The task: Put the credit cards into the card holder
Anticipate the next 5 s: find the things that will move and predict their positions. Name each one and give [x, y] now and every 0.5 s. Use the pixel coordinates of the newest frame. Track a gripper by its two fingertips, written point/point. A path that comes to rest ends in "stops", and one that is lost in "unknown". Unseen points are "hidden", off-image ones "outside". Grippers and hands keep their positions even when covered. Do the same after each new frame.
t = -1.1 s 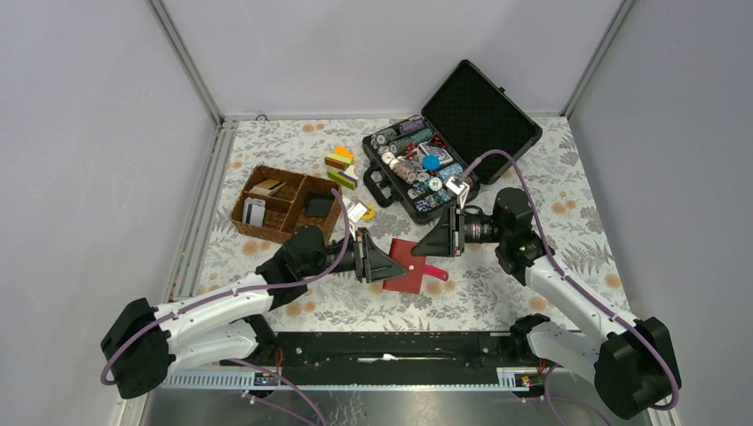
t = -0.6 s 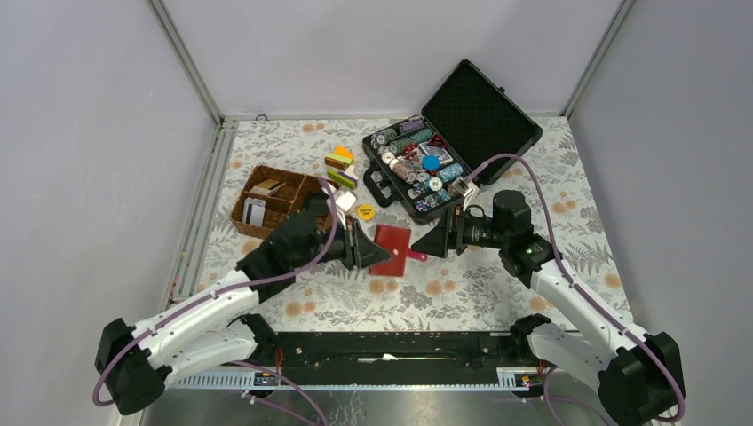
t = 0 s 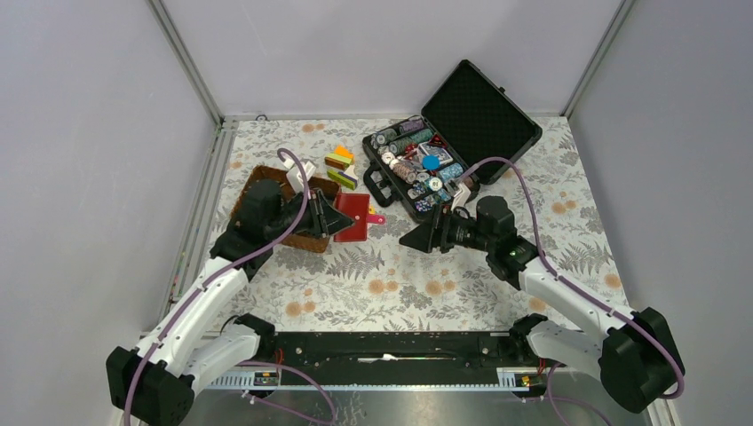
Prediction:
red card holder with pink strap: [352, 218] [357, 219] [360, 221] [360, 221] [359, 221] [358, 226] [358, 231] stops
robot's left gripper: [351, 220]/[354, 221] [358, 223]/[360, 223] [359, 223]/[361, 224] [359, 223]/[361, 224] [359, 223]/[361, 224] [360, 231]/[362, 232] [358, 234]/[361, 235] stops
robot's right gripper: [400, 240]/[411, 238] [391, 235]/[395, 234] [390, 228]/[392, 228] [393, 227]/[395, 227] [394, 226]/[394, 226] [376, 234]/[376, 234] [370, 233]/[370, 233] stops

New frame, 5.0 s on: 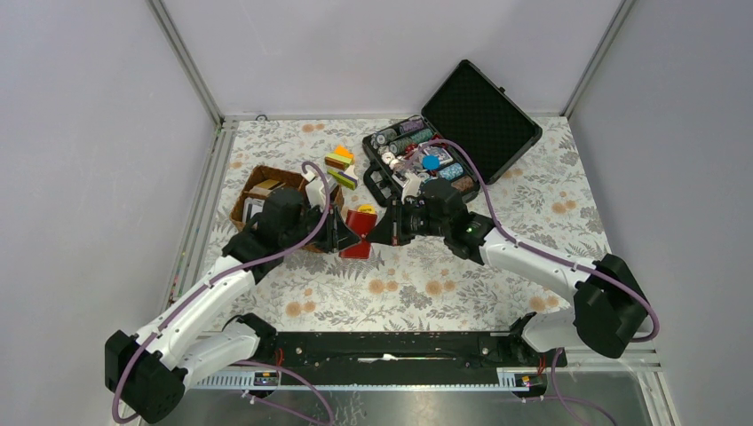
red card holder with pink strap: [358, 234] [357, 236] [356, 237] [355, 239] [351, 241] [348, 243] [346, 247] [344, 249] [352, 243] [369, 251] [380, 267]
robot's left gripper: [358, 238]/[360, 239] [357, 240]/[360, 241] [357, 240]/[360, 241] [356, 241]/[359, 242] [352, 245]/[355, 245] [349, 247]/[353, 248] [348, 250]/[351, 251] [346, 254]/[349, 255] [351, 248]/[355, 249] [374, 254]/[377, 255] [366, 262]/[391, 264]
robot's right gripper: [366, 238]/[366, 238] [366, 238]/[366, 238] [365, 237]/[365, 237] [363, 239]/[363, 239] [357, 243]/[357, 243] [354, 244]/[354, 244] [351, 248]/[351, 248] [348, 252]/[348, 252] [350, 236]/[360, 236] [412, 206]/[438, 208] [433, 213]/[464, 214]

